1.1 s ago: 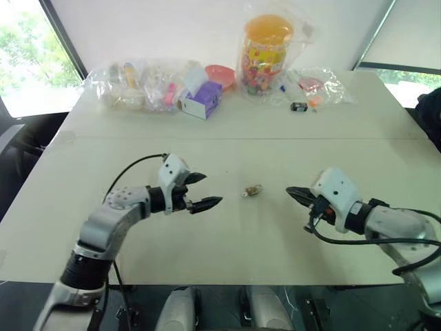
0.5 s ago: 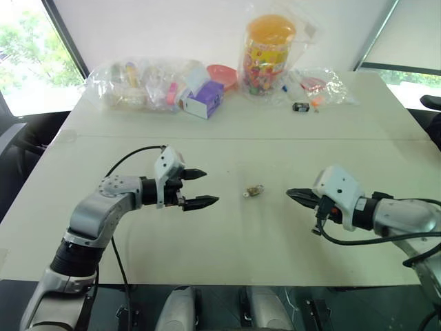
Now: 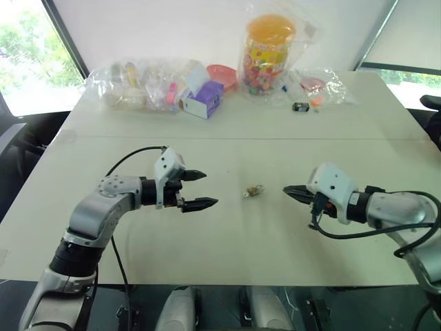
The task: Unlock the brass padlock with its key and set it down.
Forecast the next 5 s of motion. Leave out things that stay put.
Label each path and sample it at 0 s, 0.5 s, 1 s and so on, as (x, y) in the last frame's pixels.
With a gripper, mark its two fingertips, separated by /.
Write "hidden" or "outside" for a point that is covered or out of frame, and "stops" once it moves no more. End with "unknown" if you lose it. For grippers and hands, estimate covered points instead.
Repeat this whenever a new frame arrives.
brass padlock: (254, 190) (254, 190) (254, 190) (254, 190) (251, 188) (252, 178) stops
small silver key: (245, 194) (245, 194) (245, 194) (245, 194) (241, 188) (239, 179) (236, 174) stops
left gripper: (207, 175)/(218, 201) (208, 177)/(219, 203) (209, 179)/(220, 205) (208, 178)/(219, 205) (207, 177)/(219, 203) (216, 170)/(228, 195) (229, 173)/(235, 187) (235, 179)/(236, 181) (230, 175)/(234, 184) (227, 172)/(234, 185) (234, 174)/(238, 180)
right gripper: (285, 188)/(283, 190) (273, 179)/(271, 192) (260, 170)/(257, 197) (254, 173)/(252, 199) (247, 183)/(247, 193) (245, 173)/(243, 181) (243, 167)/(243, 179) stops

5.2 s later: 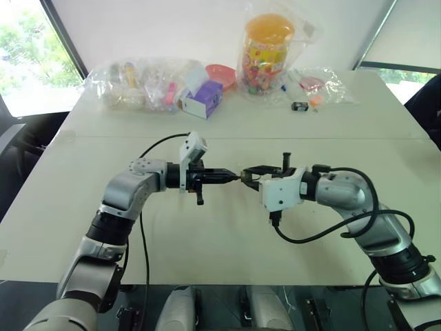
brass padlock: (249, 177) (250, 174) (251, 174) (251, 172) (253, 170) (250, 170) (249, 172) (247, 174) (246, 176) (251, 182) (253, 188)
small silver key: (236, 177) (237, 176) (237, 175) hidden hidden hidden hidden hidden hidden hidden (241, 192)
left gripper: (236, 174)/(239, 178) (236, 168)/(239, 173) (234, 155)/(242, 165) (239, 162)/(245, 171) (245, 169)/(248, 173) (244, 169)/(246, 173) (242, 170)/(245, 175) (241, 172)/(244, 177) (240, 172)/(244, 177) (246, 178)/(250, 182) (238, 179)/(247, 189)
right gripper: (243, 170)/(243, 182) (244, 168)/(244, 180) (243, 167)/(243, 179) (243, 166)/(244, 179) (245, 164)/(246, 178) (243, 161)/(243, 188) (244, 162)/(244, 183) (246, 165)/(247, 176) (251, 173)/(252, 177) (266, 181)/(265, 185) (273, 184)/(272, 187)

